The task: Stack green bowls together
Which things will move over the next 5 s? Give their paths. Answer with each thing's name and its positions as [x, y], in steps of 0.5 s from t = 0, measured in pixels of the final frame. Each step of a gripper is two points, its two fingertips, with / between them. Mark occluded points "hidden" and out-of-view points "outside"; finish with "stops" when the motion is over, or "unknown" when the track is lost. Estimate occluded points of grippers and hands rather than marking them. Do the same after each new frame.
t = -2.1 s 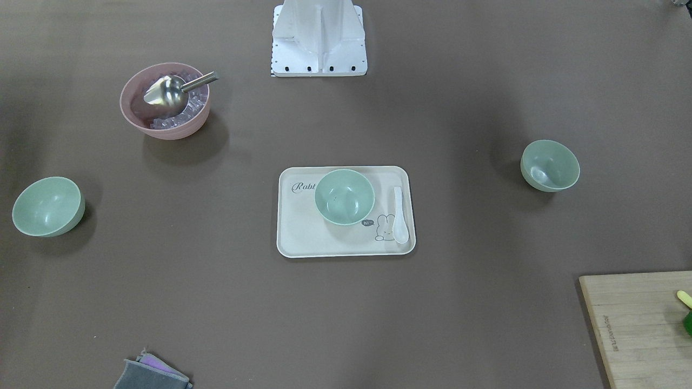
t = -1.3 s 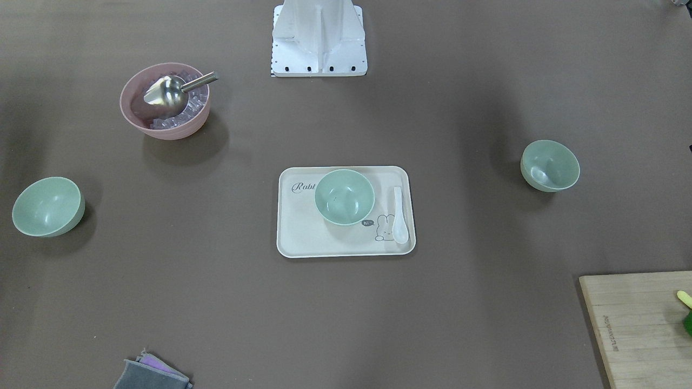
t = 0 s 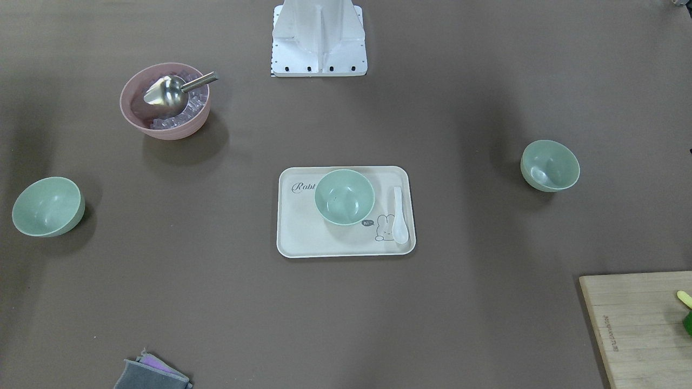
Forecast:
green bowl: [49, 206] [49, 206] [49, 206] [57, 206] [100, 203] [142, 200] [210, 188] [277, 176] [326, 183] [335, 187] [340, 191]
green bowl: [550, 165] [550, 165] [550, 165] [550, 165] [550, 165] [550, 165] [543, 165] [536, 165] [497, 165] [466, 162] [436, 158]
robot's left gripper: outside outside/[668, 163] outside/[655, 169] outside/[654, 170] [653, 176]/[617, 169] [605, 174]/[574, 166] [581, 173]/[559, 167] [559, 172]/[558, 171] [522, 173]/[521, 172] [499, 162]/[498, 161] [484, 161]/[482, 161]
robot's right gripper: outside [3, 207]/outside [37, 212]/[1, 222] [34, 220]/[25, 222] [39, 227]/[37, 228] [116, 206]/[114, 206] [194, 189]/[192, 189] [250, 178]/[248, 178] [301, 184]/[299, 184] [318, 185]/[316, 185] [321, 185]/[317, 184]

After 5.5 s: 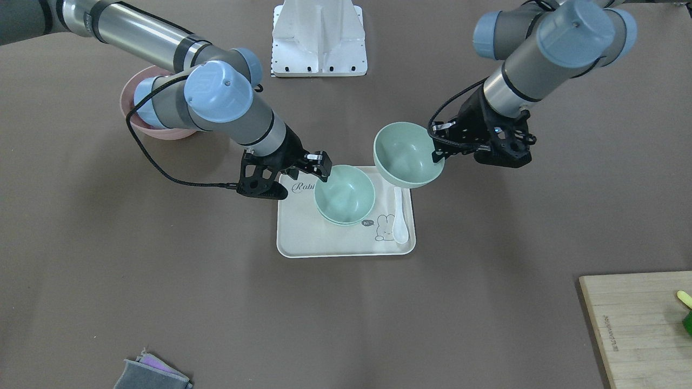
green bowl: [409, 155] [385, 163] [362, 171] [339, 180] [340, 183] [343, 186] stops
robot's left gripper: [436, 159]/[434, 159] [384, 163]/[382, 163] [365, 169]/[363, 169] [366, 181]/[363, 181] [403, 196]/[368, 194] [483, 208]/[444, 203] [611, 188]/[568, 176] [684, 154]/[644, 143] [691, 136]/[655, 129] outside/[666, 124] outside/[667, 122]
robot's right gripper: [323, 178]/[298, 177] [254, 194]/[217, 192] [195, 209]/[158, 209] [189, 210]/[152, 210] [187, 211]/[150, 211] [129, 222]/[90, 225] [10, 218]/outside outside outside outside outside

